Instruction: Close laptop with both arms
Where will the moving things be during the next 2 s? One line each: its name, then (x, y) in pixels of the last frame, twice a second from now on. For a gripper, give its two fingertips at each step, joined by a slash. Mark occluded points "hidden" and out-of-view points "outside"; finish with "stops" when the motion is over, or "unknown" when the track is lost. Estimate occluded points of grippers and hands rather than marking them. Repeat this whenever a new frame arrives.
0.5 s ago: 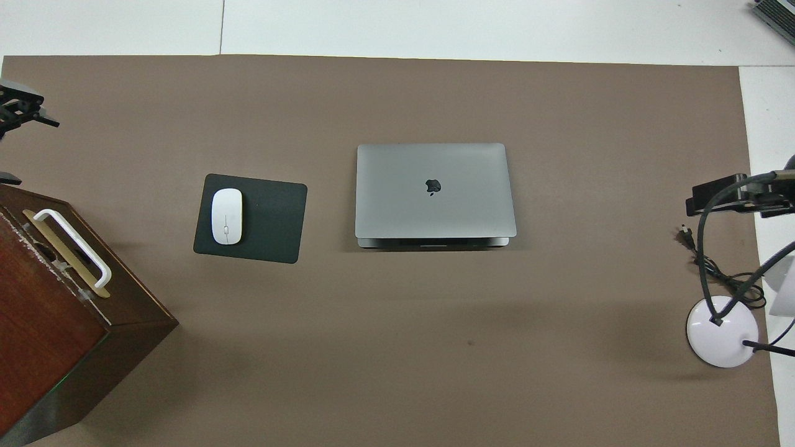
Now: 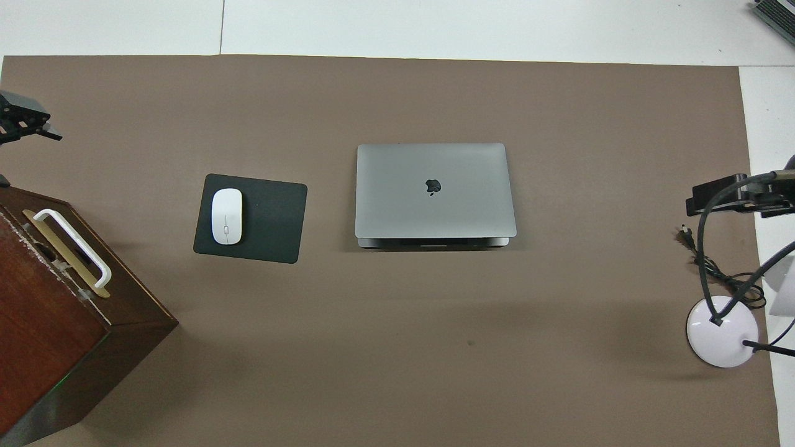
robot's left gripper: (57, 156)/outside (70, 191)/(3, 208) (63, 200)/outside (58, 199)/outside (59, 198)/outside

